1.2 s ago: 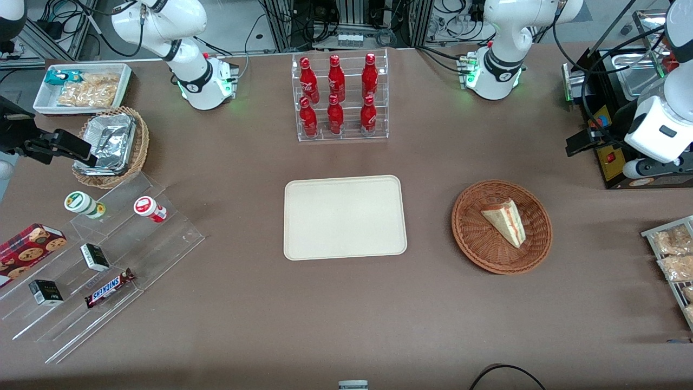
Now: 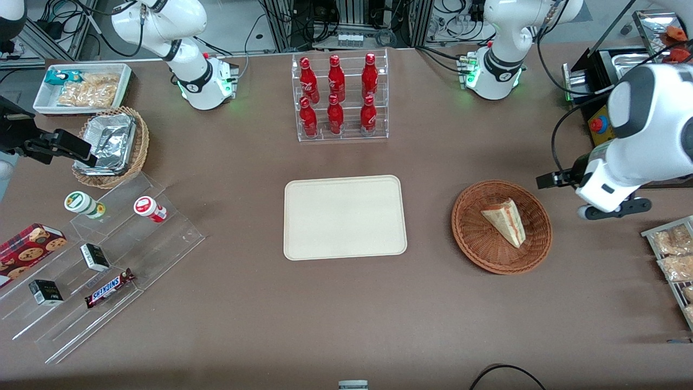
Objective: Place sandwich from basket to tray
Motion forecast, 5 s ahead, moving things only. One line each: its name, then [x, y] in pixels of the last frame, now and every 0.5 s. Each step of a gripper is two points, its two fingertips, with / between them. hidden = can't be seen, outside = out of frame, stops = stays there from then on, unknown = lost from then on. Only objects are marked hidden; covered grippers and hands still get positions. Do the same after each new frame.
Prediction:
wedge sandwich: [505, 222] [505, 222] [505, 222] [505, 222] [504, 222] [503, 220] [501, 217] [486, 216] [434, 217] [388, 219] [358, 219]
gripper: [540, 185]/[576, 179] [523, 202]/[555, 196] [513, 204]/[541, 193] [507, 212]/[527, 194] [500, 219]/[517, 198] [498, 219]/[510, 204] [504, 217]/[509, 210] [485, 200]/[489, 197] [429, 195]/[434, 194] [382, 203]/[386, 202] [353, 206]/[357, 204]

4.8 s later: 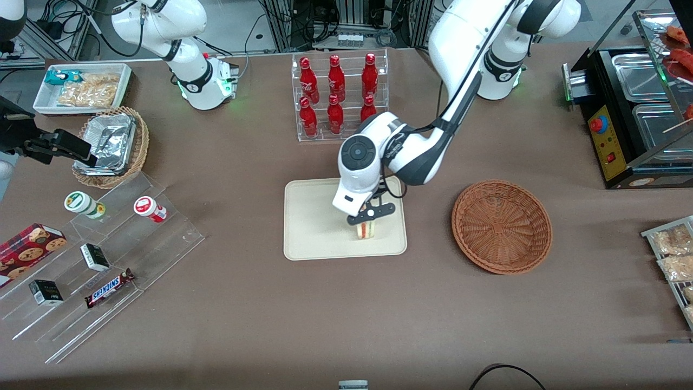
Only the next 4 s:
wedge sandwich: [365, 220] [350, 219] stops
gripper: [362, 203]/[367, 202] [347, 204]/[352, 203] [342, 207]/[350, 204] [326, 209]/[354, 201] [339, 194]/[370, 184] [385, 198]/[417, 188] [451, 194]/[488, 189] [515, 173]/[555, 171] [560, 158]/[602, 156]

